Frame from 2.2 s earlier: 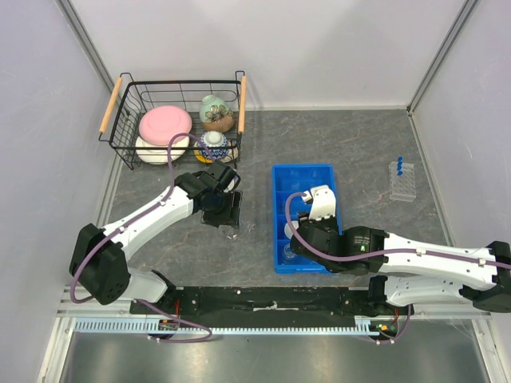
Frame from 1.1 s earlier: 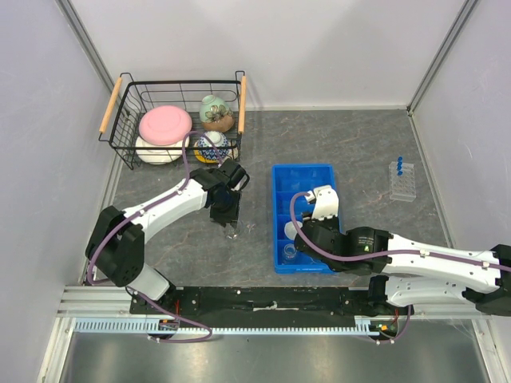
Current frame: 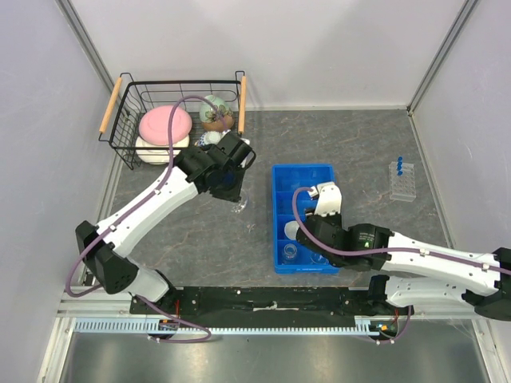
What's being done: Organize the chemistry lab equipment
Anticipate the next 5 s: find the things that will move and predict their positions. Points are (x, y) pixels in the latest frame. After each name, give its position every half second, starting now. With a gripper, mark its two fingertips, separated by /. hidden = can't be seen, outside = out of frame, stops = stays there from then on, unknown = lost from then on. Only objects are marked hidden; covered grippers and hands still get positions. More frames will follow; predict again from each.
clear glass flask: (237, 203) (262, 194) (280, 196) (289, 202) (292, 204) (292, 208) stops
robot's left gripper: (231, 198)/(237, 199) (257, 191)/(263, 193) (278, 193)/(283, 195) (286, 199)/(291, 202) (289, 203)/(294, 205) (288, 205)/(293, 207) (289, 204)/(297, 209) (291, 201)/(304, 208) (271, 185)/(286, 193) (222, 205)/(238, 210) (220, 212)/(235, 213)
robot's right gripper: (310, 224)/(322, 222) (333, 183)/(344, 185) (369, 172)/(380, 177) (368, 178)/(379, 183) (367, 183)/(378, 187) (363, 185)/(374, 190) (361, 185)/(373, 190) (361, 185)/(373, 190) (358, 186)/(371, 191) (353, 186)/(365, 191) (348, 188)/(360, 193)

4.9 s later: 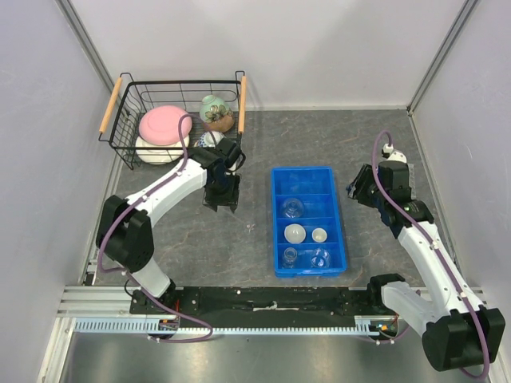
small clear glass funnel: (248, 227) (248, 227) (248, 227) (248, 227) (247, 229) (244, 232) (241, 235) (251, 212) (255, 186) (260, 175) (278, 180)
robot's left gripper: (218, 210)/(234, 211) (228, 221)/(242, 217) (231, 222)/(244, 215) (230, 221)/(238, 215) (230, 222)/(238, 217) (235, 218)/(236, 218) (236, 226)/(237, 225) (251, 203)/(252, 203) (270, 165)/(270, 166) (277, 163)/(278, 164) (300, 172)/(300, 173)
robot's right gripper: (348, 188)/(360, 192) (344, 191)/(356, 195) (342, 193)/(354, 197) (339, 197)/(351, 201) (337, 197)/(349, 200) (337, 198)/(349, 201) (336, 199)/(348, 202) (338, 194)/(350, 197) (342, 186)/(354, 188) (347, 192)/(359, 195) (355, 199)/(369, 201)

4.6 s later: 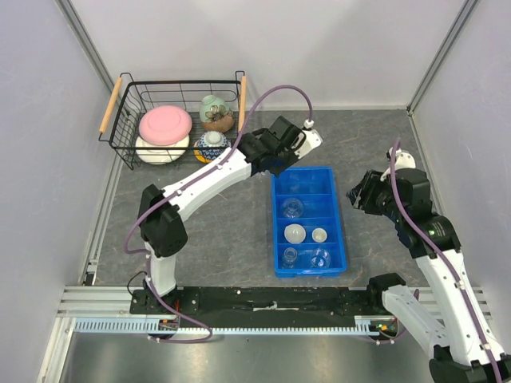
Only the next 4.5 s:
small clear glass funnel: (261, 175) (281, 181) (282, 187) (278, 190) stops
small glass bottle: (290, 257) (290, 257) (290, 257) (289, 258) (289, 258) (290, 258) (300, 258) (309, 257) stops
clear glass beaker: (320, 259) (320, 259) (320, 259) (320, 258) (319, 258) (321, 257) (328, 254) (335, 251) stops
robot's left gripper: (280, 164)/(281, 165) (302, 173)/(302, 173) (301, 182)/(301, 182) (295, 187)/(295, 188) (292, 193)/(292, 194) (287, 191)/(289, 195) (287, 166)/(296, 184) (266, 132)/(286, 155) (214, 169)/(242, 181) (177, 181)/(208, 186)
robot's right gripper: (348, 193)/(361, 195) (355, 201)/(369, 202) (355, 202)/(369, 203) (354, 205)/(367, 207) (353, 207)/(367, 209) (353, 208)/(367, 210) (353, 205)/(367, 207) (354, 187)/(370, 189) (338, 170)/(364, 174) (314, 158)/(343, 159)

